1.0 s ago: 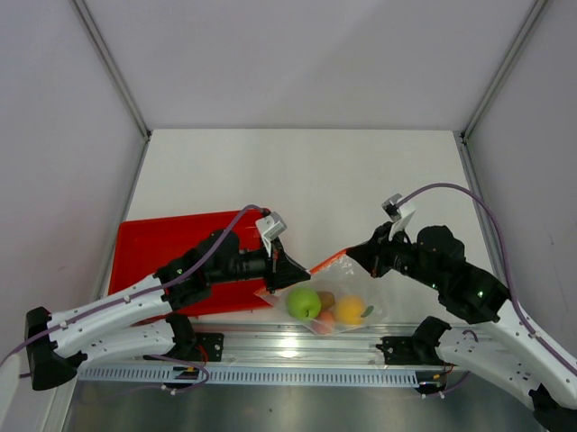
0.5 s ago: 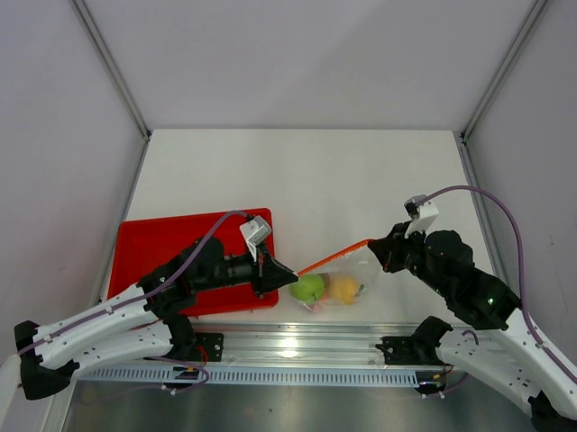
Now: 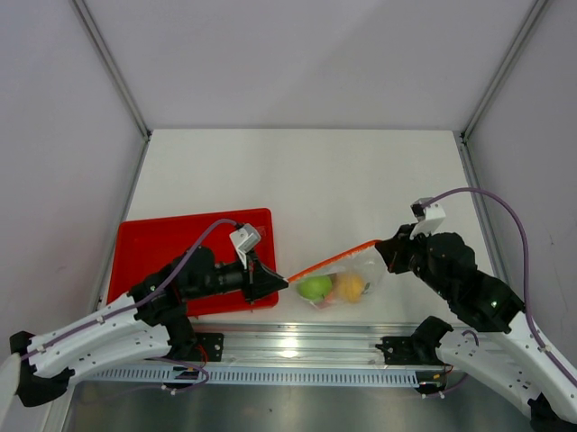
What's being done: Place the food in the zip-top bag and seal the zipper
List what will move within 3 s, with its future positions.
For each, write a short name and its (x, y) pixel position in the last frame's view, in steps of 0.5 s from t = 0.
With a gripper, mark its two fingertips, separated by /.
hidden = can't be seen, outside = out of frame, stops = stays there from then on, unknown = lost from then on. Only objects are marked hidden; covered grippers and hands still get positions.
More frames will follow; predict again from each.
clear zip-top bag with orange zipper: (339, 277) (337, 272) (334, 257) (355, 227) stops
green apple: (315, 286) (315, 279) (314, 258) (335, 222) (344, 211) stops
brown kiwi: (330, 282) (329, 278) (329, 268) (343, 242) (345, 233) stops
pink peach: (325, 294) (323, 294) (318, 285) (334, 258) (330, 245) (326, 245) (325, 245)
yellow-orange fruit with leaf: (349, 286) (349, 288) (347, 286) (362, 257) (360, 251) stops
robot's left gripper: (287, 282)/(287, 282) (275, 275)/(290, 294) (253, 269)/(269, 287) (247, 282)/(259, 298) (243, 285)/(256, 300) (252, 277)/(270, 290) (262, 240)/(282, 249)
robot's right gripper: (377, 243)/(377, 243) (378, 241)/(378, 241) (372, 220)/(372, 220) (393, 187)/(393, 187) (397, 206)/(397, 206) (383, 188)/(409, 200) (345, 236)/(376, 237)

